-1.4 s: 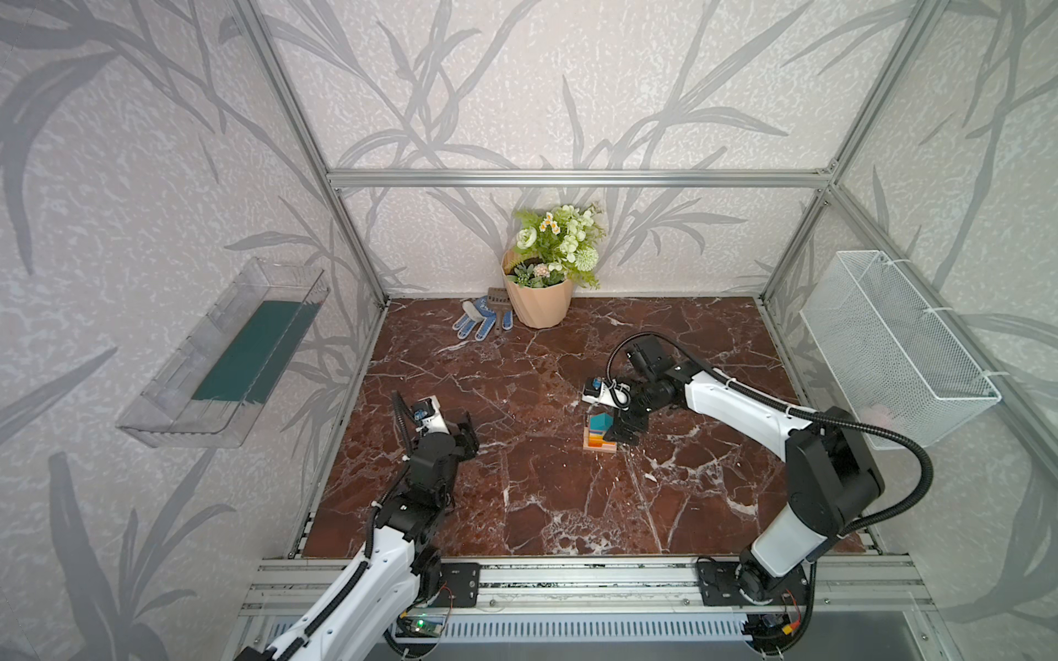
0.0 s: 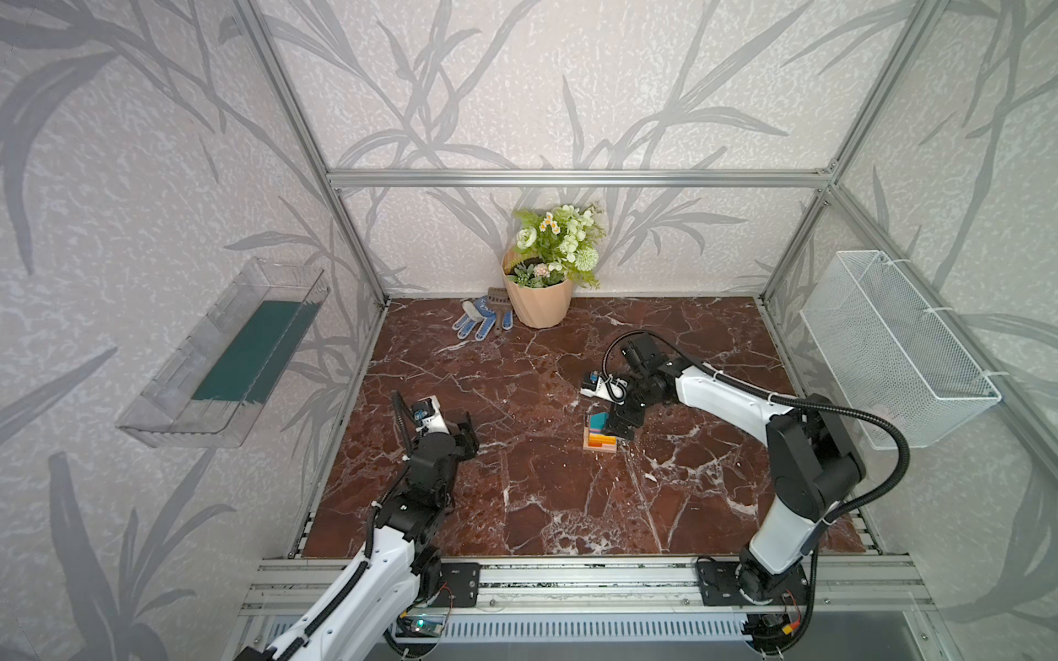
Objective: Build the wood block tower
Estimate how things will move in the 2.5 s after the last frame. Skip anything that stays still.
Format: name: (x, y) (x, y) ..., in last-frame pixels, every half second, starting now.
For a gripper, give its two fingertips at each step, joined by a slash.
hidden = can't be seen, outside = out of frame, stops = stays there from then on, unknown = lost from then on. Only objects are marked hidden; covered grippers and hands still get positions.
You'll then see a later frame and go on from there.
robot's left gripper: (439, 422)/(466, 414) (439, 422)/(466, 414) (437, 426)/(465, 417) (408, 401)/(442, 388) (420, 386)/(455, 382) (407, 389)/(449, 381)
robot's right gripper: (602, 433)/(610, 398) (601, 433)/(607, 398) (622, 410)/(635, 372) (688, 385)/(725, 382) (689, 387)/(725, 385) (671, 378)/(707, 372)

